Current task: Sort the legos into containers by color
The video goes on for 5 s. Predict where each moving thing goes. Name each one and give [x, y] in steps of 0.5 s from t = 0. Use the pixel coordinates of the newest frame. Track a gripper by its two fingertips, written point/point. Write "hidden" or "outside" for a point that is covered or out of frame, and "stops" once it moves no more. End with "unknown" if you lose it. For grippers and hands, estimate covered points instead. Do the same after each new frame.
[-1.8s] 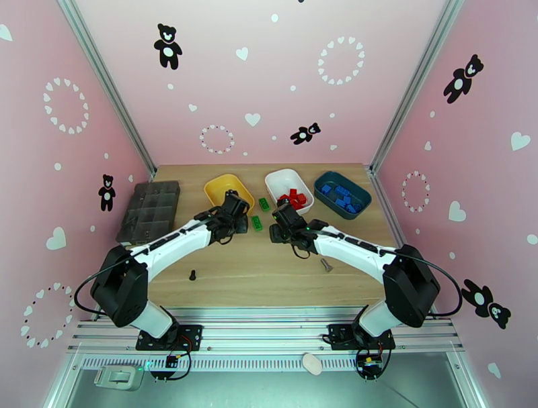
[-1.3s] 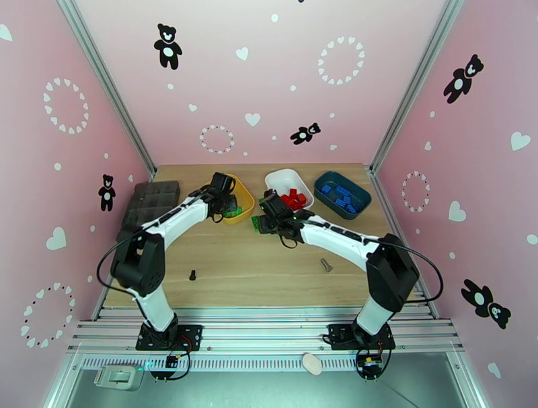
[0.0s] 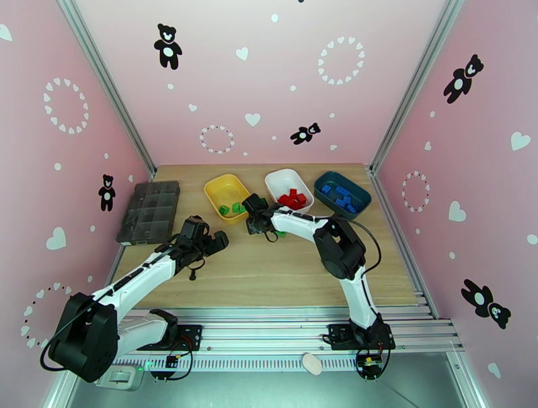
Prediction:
left gripper: [201, 239]/[214, 248] [202, 237]/[215, 246] [205, 235]/[218, 243] [198, 223]/[212, 232] [189, 215]/[203, 224] [193, 216]/[206, 225] [214, 223]/[228, 232] [223, 228]/[237, 237] [228, 232]/[241, 241] [224, 232]/[236, 241] [216, 231]/[229, 240]
right gripper: [251, 226]/[263, 222] [253, 225]/[262, 222] [257, 227]/[266, 224] [256, 221]/[264, 219] [234, 211]/[242, 211] [241, 215]/[253, 212] [269, 231]/[281, 225] [274, 234]/[285, 228] [271, 233]/[283, 227] stops

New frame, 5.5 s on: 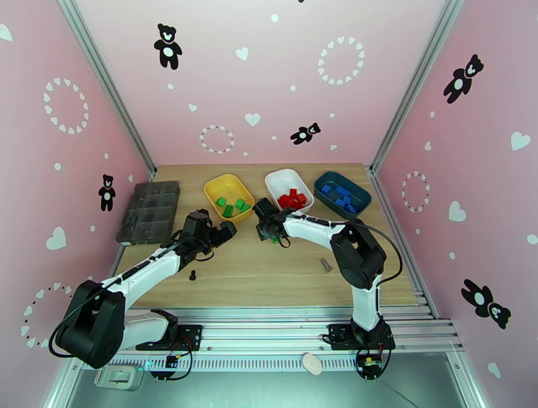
long green lego brick: [274, 235] [273, 235] [272, 234] [272, 234] hidden [234, 211] stops
left gripper: [208, 230]/[222, 238] [209, 230]/[223, 239] [210, 231]/[223, 239] [206, 225]/[219, 233] [196, 212]/[209, 221] [192, 212]/[205, 221] [206, 217]/[219, 227] [206, 225]/[219, 234] stops
right gripper: [266, 235]/[278, 230] [267, 235]/[277, 231] [267, 235]/[276, 231] [261, 228]/[270, 225] [246, 212]/[255, 210] [230, 208]/[242, 207] [251, 208]/[263, 204] [258, 211]/[269, 207] stops

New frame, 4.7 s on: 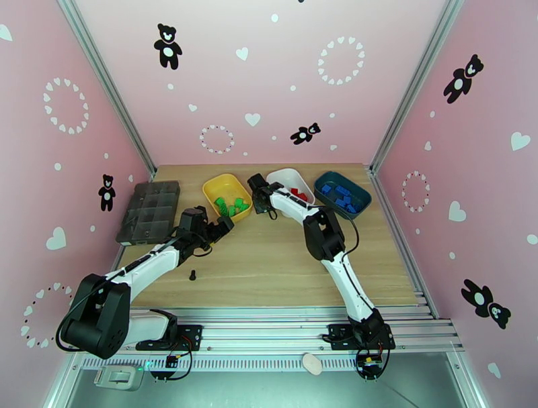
left gripper: [207, 226]/[220, 235] [207, 226]/[220, 235] [194, 221]/[208, 230] [186, 223]/[201, 233] [179, 216]/[195, 226] [155, 197]/[173, 207] [151, 201]/[172, 201] [159, 217]/[182, 211] [163, 222]/[189, 215] stops
right gripper: [260, 207]/[268, 205] [261, 211]/[270, 208] [251, 208]/[260, 206] [232, 208]/[242, 207] [243, 210]/[255, 208] [284, 209]/[299, 206] [313, 205]/[332, 205] [331, 219]/[353, 220] [333, 223]/[357, 224] [330, 219]/[355, 220] [330, 218]/[355, 219]

